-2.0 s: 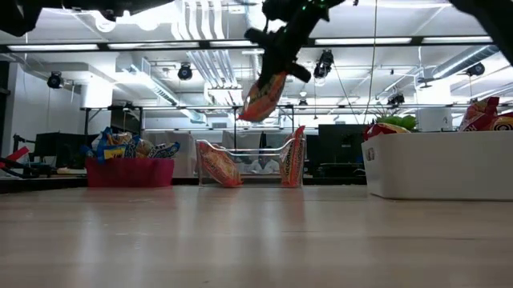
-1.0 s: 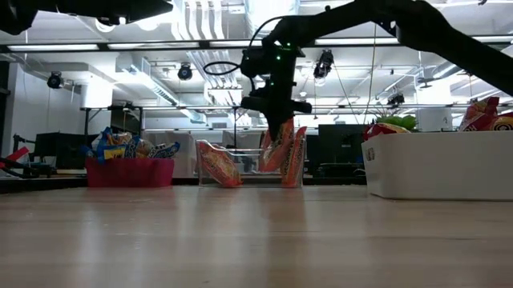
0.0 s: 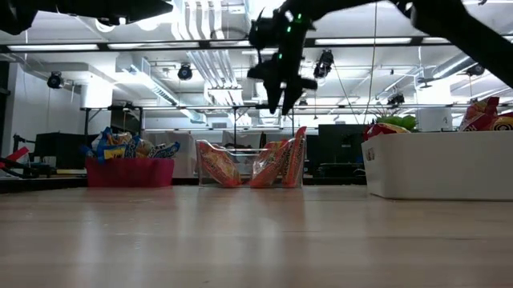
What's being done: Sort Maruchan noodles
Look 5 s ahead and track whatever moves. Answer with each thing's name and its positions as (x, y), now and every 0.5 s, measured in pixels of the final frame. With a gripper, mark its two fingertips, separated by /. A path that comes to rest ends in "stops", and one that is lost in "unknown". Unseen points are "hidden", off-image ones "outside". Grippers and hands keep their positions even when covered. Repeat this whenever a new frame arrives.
orange Maruchan ramen packet: hidden hidden hidden hidden hidden hidden hidden (74, 185) (147, 185) stops
robot's left gripper: (170, 9)/(172, 8) (170, 9)/(172, 8) (172, 13)/(174, 12) (183, 32)/(184, 28) (112, 106)/(111, 102) outside outside (115, 177)/(111, 182) (213, 141)/(209, 146) (165, 113)/(164, 112) (133, 155)/(145, 145)
robot's right gripper: (273, 116)/(283, 116) (259, 66)/(266, 71) (268, 46)/(271, 54) (285, 54)/(286, 62) (291, 58)/(291, 65) (290, 60)/(291, 68) (290, 59)/(290, 67) (290, 59)/(290, 67) (289, 60)/(290, 67) (289, 59)/(290, 66) (292, 65)/(293, 72)

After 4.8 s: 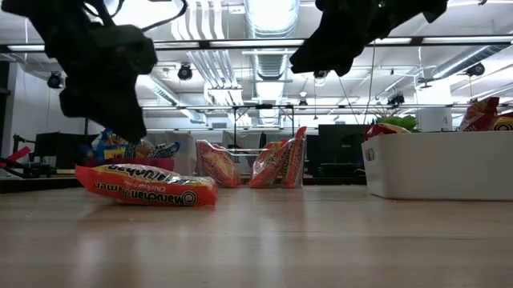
orange Maruchan ramen packet: (147, 185) (147, 185) (150, 186) (160, 177) (184, 149) (210, 123) (228, 116) (231, 133) (231, 155) (232, 164) (232, 165)
robot's left gripper: (138, 141)/(142, 136) (127, 166)/(147, 150) (136, 192)/(158, 181) (157, 179)/(161, 177) (202, 115)/(202, 115) (238, 71)/(238, 71) (229, 102)/(229, 102) (235, 122)/(235, 122) (236, 123)/(237, 123) (239, 118)/(244, 119) (229, 101)/(232, 101)
robot's right gripper: (290, 62)/(291, 69) (295, 71)/(295, 77) (296, 73)/(296, 80) (295, 73)/(296, 79) (298, 59)/(298, 65) (308, 60)/(307, 66) (307, 59)/(306, 65) (307, 60)/(306, 66) (307, 60)/(306, 66) (307, 60)/(306, 66) (320, 81)/(318, 86)

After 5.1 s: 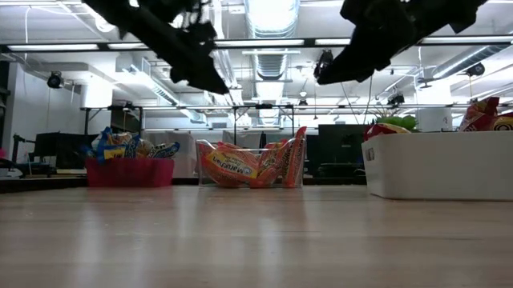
robot's left gripper: (225, 94)/(228, 93) (188, 63)/(188, 60) (165, 61)/(165, 58) (147, 59)/(146, 56) (138, 68)/(135, 64) (137, 85)/(134, 80) stops
robot's right gripper: (319, 78)/(317, 83) (334, 55)/(330, 62) (359, 35)/(354, 43) (389, 29)/(381, 38) (406, 38)/(397, 47) (409, 42)/(400, 50) (404, 45)/(398, 53) (395, 60)/(393, 66) stops

